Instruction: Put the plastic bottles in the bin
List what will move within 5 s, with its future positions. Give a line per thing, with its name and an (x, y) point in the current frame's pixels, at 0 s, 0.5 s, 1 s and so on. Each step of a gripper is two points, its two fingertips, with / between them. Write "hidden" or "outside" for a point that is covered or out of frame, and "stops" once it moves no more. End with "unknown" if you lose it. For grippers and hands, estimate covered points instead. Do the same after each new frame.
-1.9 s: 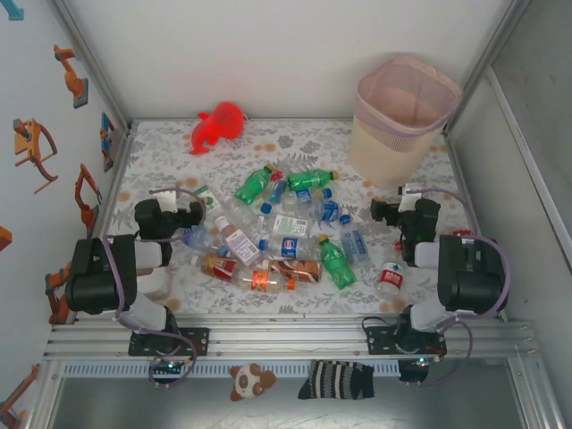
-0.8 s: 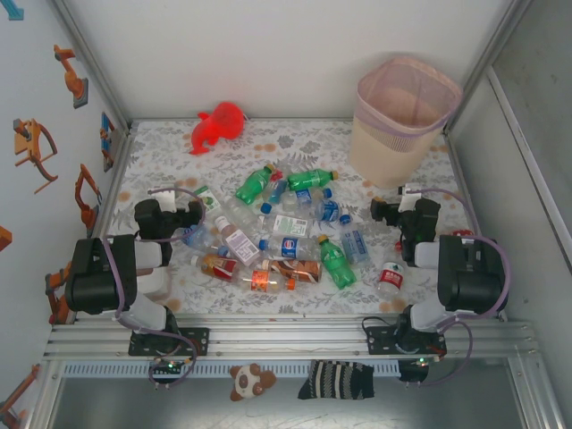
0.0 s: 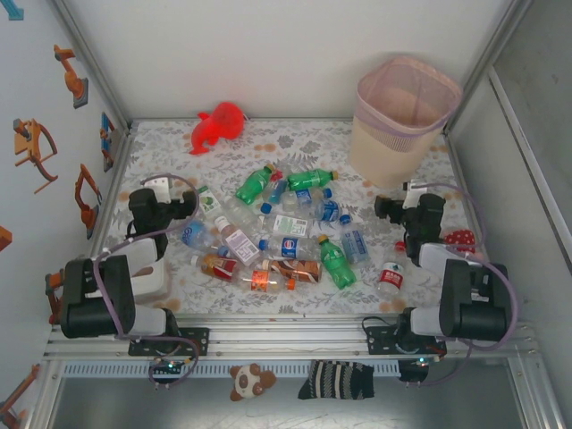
clear bottle with red label: (392, 273) (392, 273) (392, 273) (392, 273) (392, 273) (392, 272) (400, 251) (420, 176) (428, 96) (416, 76) (402, 92)
robot's right gripper: (382, 196)/(410, 196) (384, 203)/(409, 211) (388, 227)/(411, 241) (384, 250)/(407, 269) (379, 266)/(399, 283) (383, 267)/(399, 280) (389, 252)/(404, 264) (411, 171)/(428, 183) (420, 88)/(438, 100) (404, 72)/(420, 82) (390, 88)/(404, 99)

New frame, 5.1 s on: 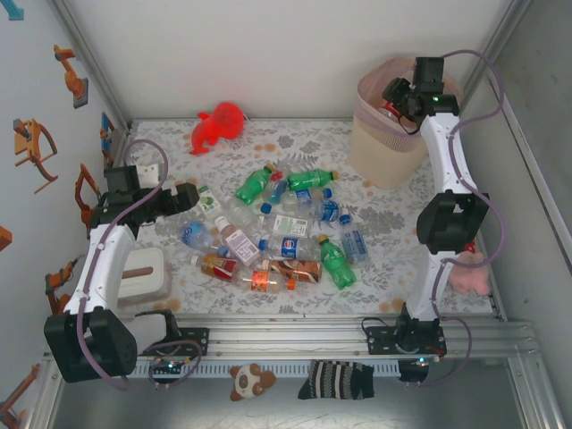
clear bottle with red label: (399, 96) (420, 102) (440, 108) (437, 107) (430, 106) (405, 111) (390, 114) hidden hidden hidden hidden
beige bin with pink liner: (401, 122) (405, 126) (408, 131) (415, 135) (419, 137) (416, 133) (414, 132) stops
robot's left gripper: (168, 200)/(194, 194) (168, 200)/(194, 194) (168, 201)/(195, 195) (168, 201)/(195, 195) (169, 202)/(195, 196) (169, 202)/(195, 196) (170, 203)/(196, 197) (173, 208)/(199, 200) (172, 219)/(193, 202) (175, 238)/(192, 216) (183, 242)/(198, 220)
robot's right gripper: (390, 92)/(403, 103) (405, 103)/(418, 114) (430, 104)/(445, 115) (444, 115)/(462, 122) (417, 103)/(432, 111) (380, 123)/(393, 130) (371, 137)/(390, 146) (381, 120)/(403, 128) (398, 106)/(424, 114) (402, 114)/(428, 123) (400, 118)/(425, 128)

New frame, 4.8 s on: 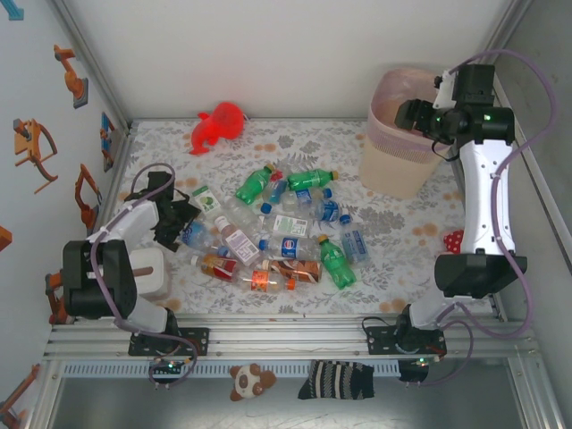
clear bottle with blue label: (202, 240) (203, 238) (199, 230) (198, 202) (213, 171) (231, 161) (245, 158) (246, 157) (255, 149) (294, 127) (370, 96)
robot's left gripper: (179, 242)/(195, 219) (185, 240)/(198, 220) (180, 233)/(192, 214) (174, 196)/(186, 181) (193, 152)/(204, 147) (228, 142)/(238, 143) (233, 139)/(244, 140) (233, 138)/(244, 140) (227, 137)/(243, 139) (205, 147)/(228, 149) (202, 155)/(226, 157)
robot's right gripper: (400, 118)/(426, 127) (400, 120)/(426, 129) (403, 119)/(428, 128) (384, 122)/(408, 129) (324, 136)/(343, 128) (261, 173)/(278, 152) (237, 166)/(258, 146) (235, 162)/(250, 148) (238, 157)/(251, 146) (284, 122)/(298, 117) (384, 70)/(399, 73)

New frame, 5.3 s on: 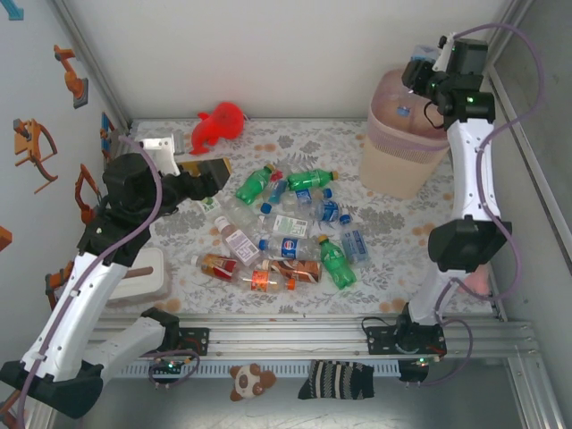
robot's left gripper: (203, 161)/(227, 162) (205, 168)/(230, 168) (206, 171)/(231, 171) (207, 176)/(232, 175) (201, 189)/(227, 184) (193, 216)/(218, 202) (184, 250)/(202, 228) (184, 269)/(195, 246) (192, 265)/(200, 247) (192, 260)/(198, 246) (189, 263)/(195, 248)
robot's right gripper: (408, 71)/(421, 76) (396, 110)/(408, 116) (386, 141)/(397, 147) (383, 144)/(399, 152) (389, 131)/(409, 141) (402, 104)/(424, 115) (410, 95)/(435, 107) (409, 101)/(433, 112) (410, 103)/(435, 115) stops

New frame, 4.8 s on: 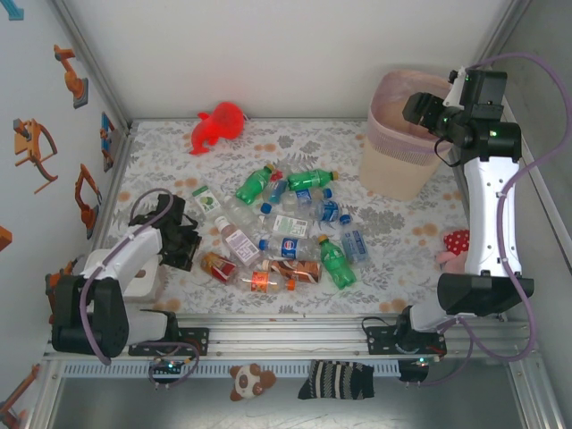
bottle with gold and red label: (222, 269) (222, 269) (222, 270) (222, 269) (222, 242) (222, 208) (252, 196) (263, 212) (265, 213) (268, 214) (292, 175)
robot's left gripper: (190, 263)/(196, 248) (191, 263)/(198, 246) (195, 259)/(202, 245) (197, 258)/(203, 247) (184, 230)/(189, 221) (186, 183)/(192, 178) (227, 158)/(232, 160) (245, 175)/(247, 184) (253, 179)/(254, 189) (253, 178)/(254, 188) (225, 152)/(241, 176)
robot's right gripper: (410, 107)/(435, 118) (409, 107)/(434, 118) (409, 107)/(434, 118) (409, 108)/(434, 119) (410, 106)/(435, 117) (357, 118)/(377, 116) (297, 169)/(307, 151) (270, 216)/(267, 189) (271, 231)/(263, 206) (271, 231)/(265, 212) (280, 201)/(281, 183)

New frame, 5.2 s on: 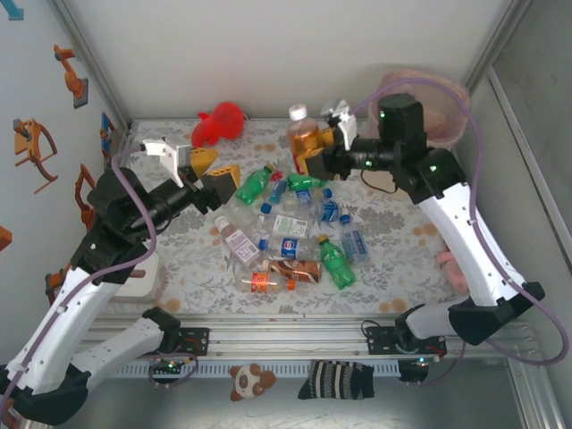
bottle with gold and red label: (307, 148) (390, 88) (418, 106) hidden hidden hidden hidden hidden hidden hidden hidden
robot's left gripper: (217, 151)/(237, 168) (221, 159)/(242, 170) (223, 160)/(244, 169) (228, 163)/(249, 171) (232, 166)/(252, 173) (232, 169)/(253, 175) (225, 178)/(248, 179) (196, 189)/(220, 178) (185, 205)/(212, 189) (191, 210)/(214, 192) (192, 210)/(213, 194)
robot's right gripper: (299, 160)/(308, 146) (375, 95)/(394, 96) (415, 107)/(433, 112) (417, 137)/(434, 139) (411, 158)/(427, 160) (407, 155)/(429, 158) (421, 127)/(446, 133) (422, 109)/(448, 118) (415, 120)/(441, 129) (412, 123)/(438, 131) (410, 124)/(436, 132)

